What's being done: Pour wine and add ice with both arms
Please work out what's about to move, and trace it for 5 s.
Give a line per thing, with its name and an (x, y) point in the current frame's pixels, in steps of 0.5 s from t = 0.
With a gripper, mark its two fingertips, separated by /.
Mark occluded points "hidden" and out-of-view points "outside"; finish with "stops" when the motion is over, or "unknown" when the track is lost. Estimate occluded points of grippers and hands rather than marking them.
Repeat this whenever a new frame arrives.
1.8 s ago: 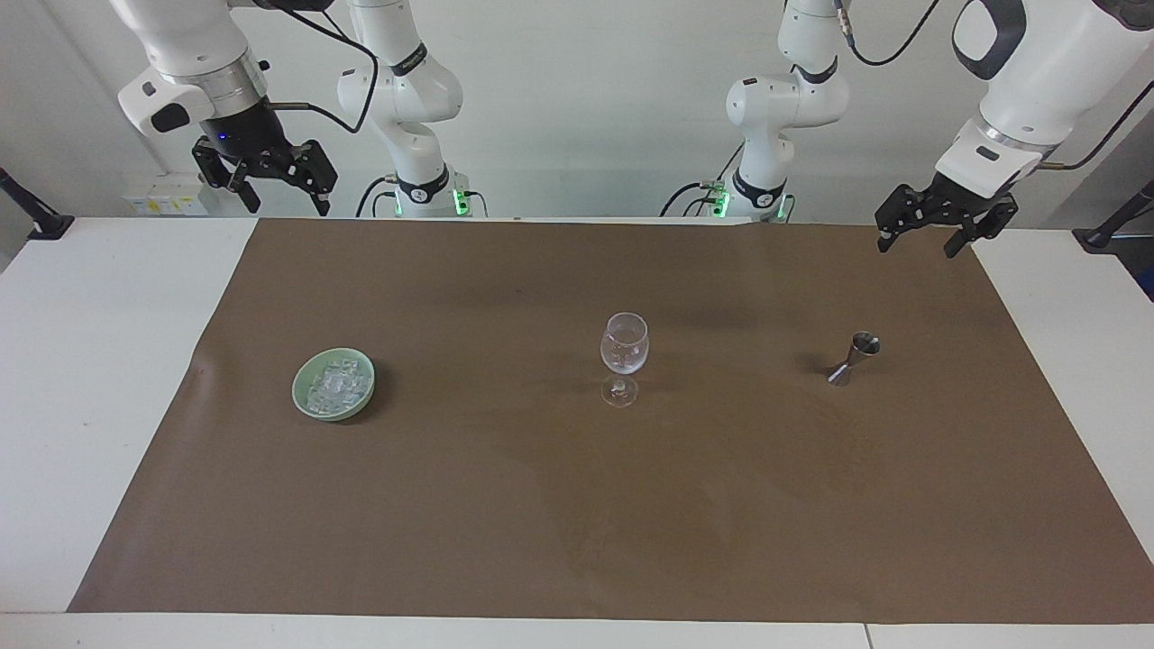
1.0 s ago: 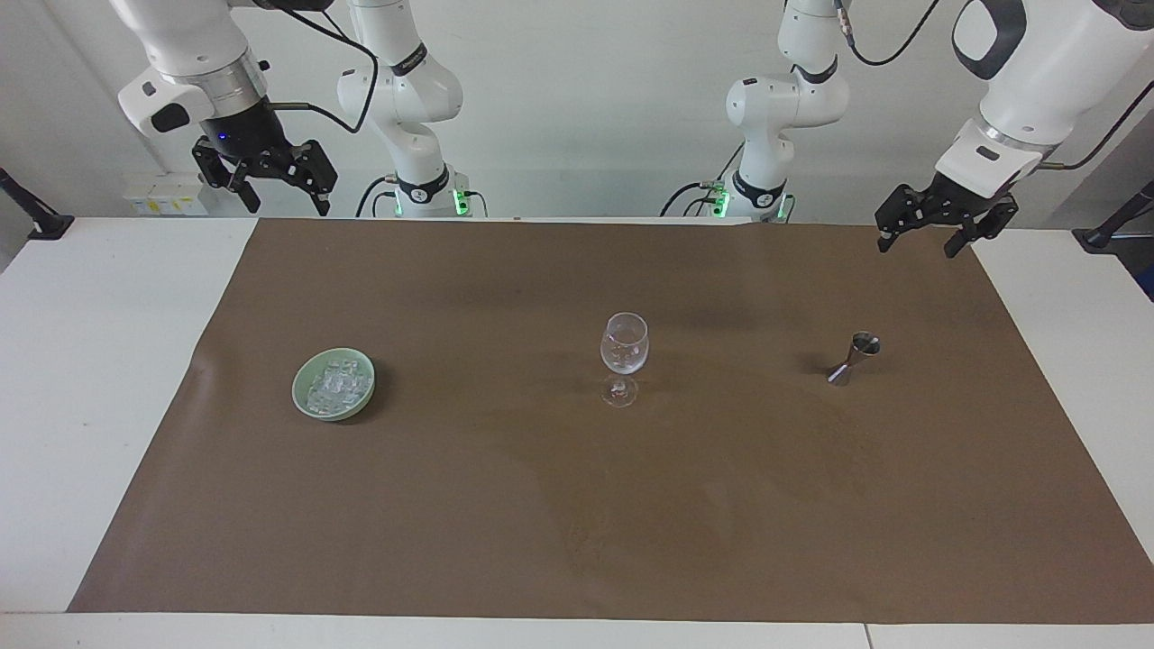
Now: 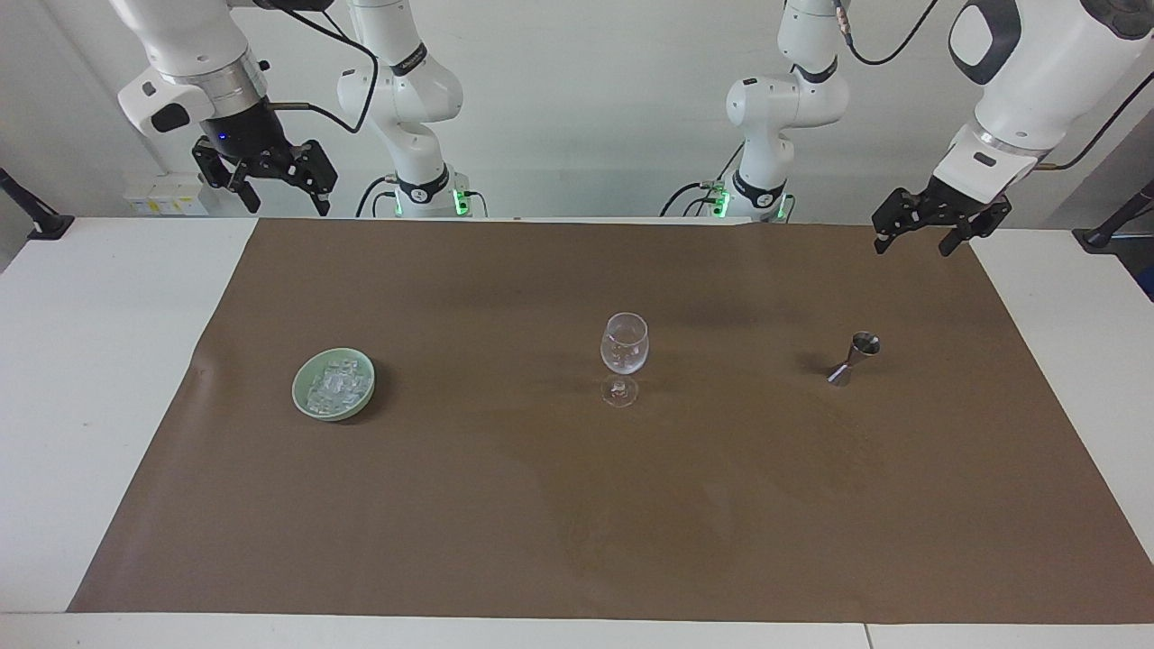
robot's left gripper: (882, 249)/(942, 250) (878, 250)/(934, 245) (890, 256)/(935, 249) (920, 282)/(952, 271) (940, 317)/(960, 299) (939, 333)/(947, 311) (932, 354)/(924, 329) (898, 367)/(886, 338) (876, 379)/(862, 345) (882, 386)/(862, 348) (882, 392)/(859, 351)

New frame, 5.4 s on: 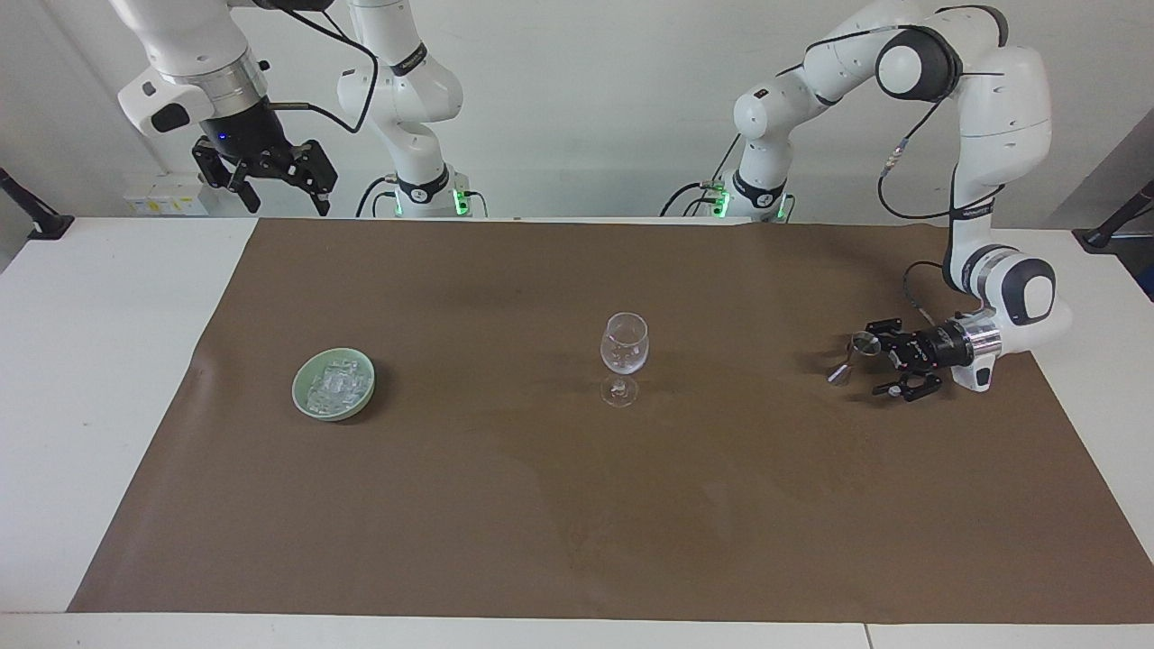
metal jigger: (853, 359) (853, 359) (853, 359) (855, 361) (855, 359) (856, 352) (850, 340) (808, 332) (770, 339) (735, 337) (711, 331)
robot's left gripper: (876, 391)/(852, 351) (864, 387)/(840, 349) (853, 380)/(839, 358) (849, 375)/(843, 365) (849, 372)/(843, 362) (853, 366)/(848, 356) (846, 351)/(841, 342) (801, 345)/(798, 335) (762, 352)/(759, 342) (734, 355)/(730, 344) (703, 345)/(700, 334)

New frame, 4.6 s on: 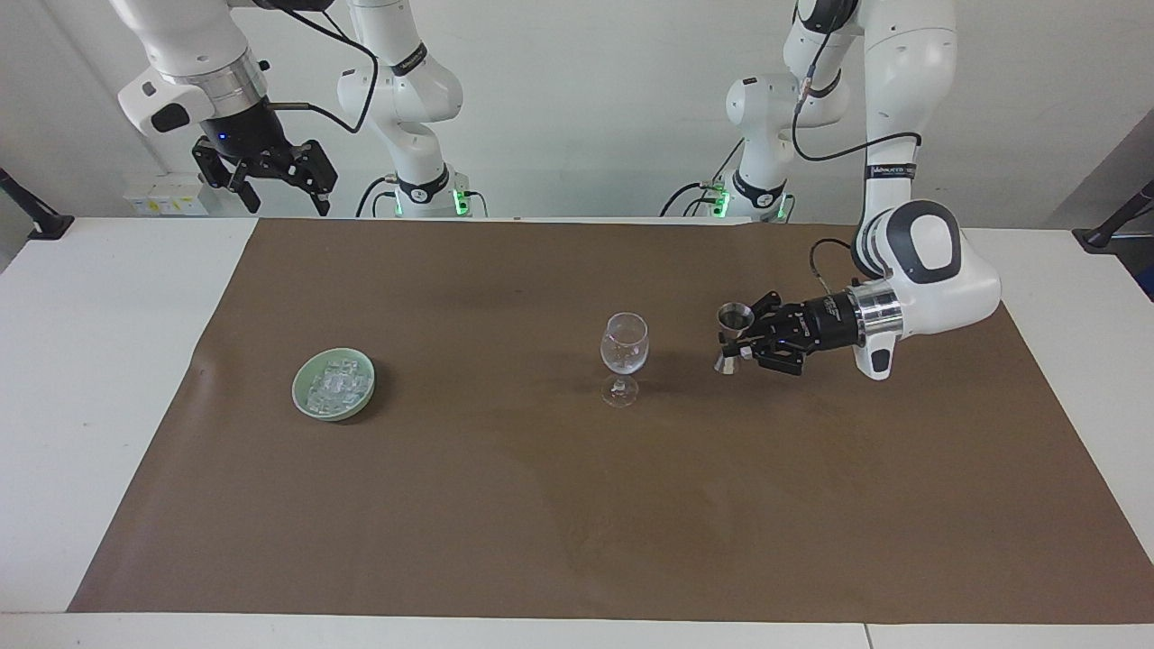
metal jigger: (730, 337) (708, 330) (688, 326) (678, 334) (676, 335) (674, 333) (673, 331) (672, 329) (666, 325) stops
robot's left gripper: (726, 352)/(723, 341) (702, 346)/(699, 335) (685, 341)/(684, 332) (675, 349)/(674, 339) (676, 352)/(675, 343) (671, 346)/(671, 337) (667, 341)/(667, 333) (672, 343)/(673, 334) (664, 339)/(666, 330) stops

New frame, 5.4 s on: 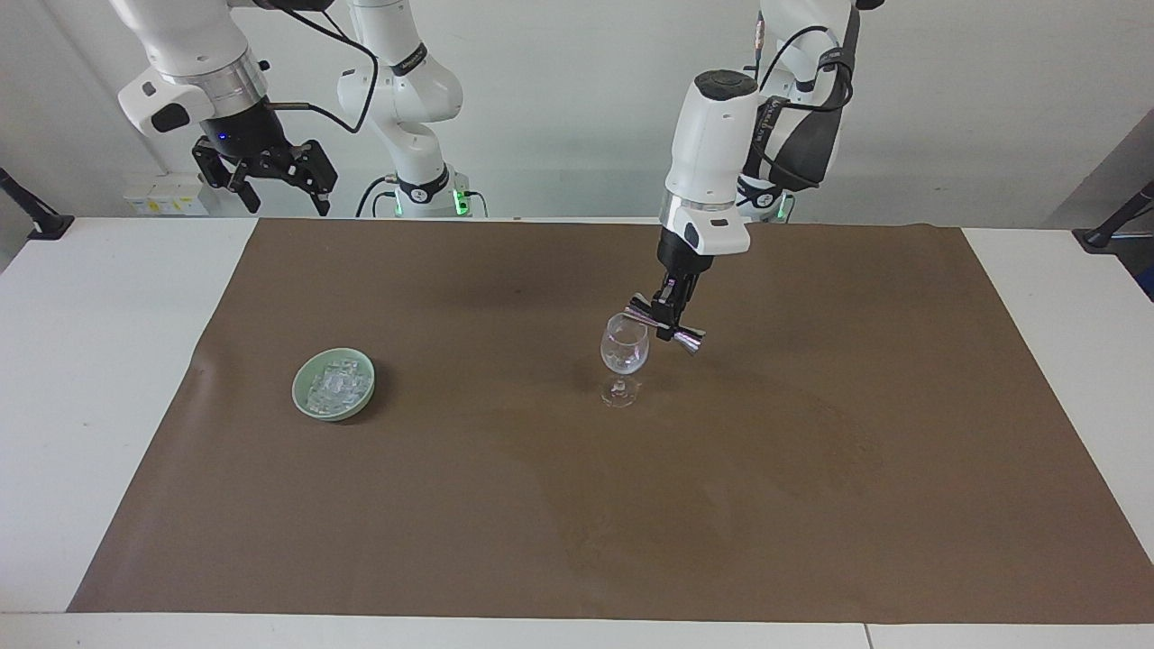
metal jigger: (664, 323) (667, 324) (676, 330) (677, 332) (682, 334) (705, 343) (738, 344) (771, 342) (774, 336) (771, 326) (774, 320)
robot's left gripper: (664, 338)/(669, 331) (670, 338)/(675, 332) (680, 342)/(686, 336) (678, 344)/(685, 338) (682, 346)/(687, 340) (700, 355)/(702, 347) (759, 367)/(758, 358) (769, 357)/(767, 348) (774, 352)/(772, 343) (768, 341)/(765, 332) (770, 333)/(768, 325)
robot's right gripper: (257, 208)/(322, 211) (257, 208)/(322, 211) (257, 208)/(322, 211) (260, 206)/(324, 209) (261, 205)/(325, 208) (260, 205)/(324, 208) (257, 232)/(322, 234) (283, 302)/(345, 296) (298, 357)/(356, 348) (305, 376)/(360, 368) (309, 385)/(349, 379)

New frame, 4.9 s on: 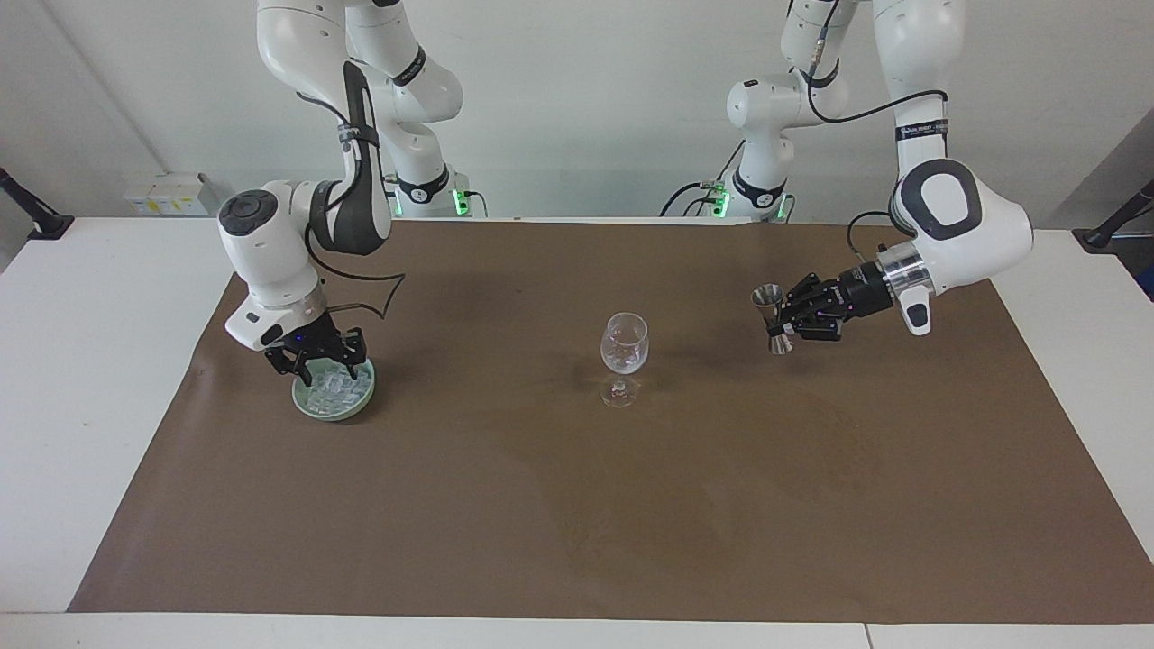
metal jigger: (774, 317) (775, 328) (795, 329) (822, 329) (849, 328) (846, 339) (833, 344) (831, 348) (840, 353) stops
clear ice cube: (332, 382) (332, 382) (332, 382) (328, 381) (319, 377) (362, 357) (492, 328) (590, 315) (618, 310) (621, 319) (623, 340)
robot's left gripper: (771, 333)/(768, 324) (772, 343)/(769, 334) (794, 343)/(789, 334) (815, 344)/(809, 335) (846, 343)/(839, 334) (842, 353)/(835, 345) (833, 358)/(826, 350) (829, 362)/(821, 354) (841, 367)/(831, 357) (864, 374)/(834, 342) (874, 354)/(869, 328)
robot's right gripper: (309, 383)/(354, 377) (313, 385)/(345, 381) (317, 384)/(344, 381) (326, 383)/(338, 382) (315, 377)/(328, 375) (361, 355)/(375, 355) (492, 326)/(505, 327) (586, 314)/(600, 314) (616, 310)/(629, 309) (620, 318)/(633, 317) (621, 323)/(635, 322)

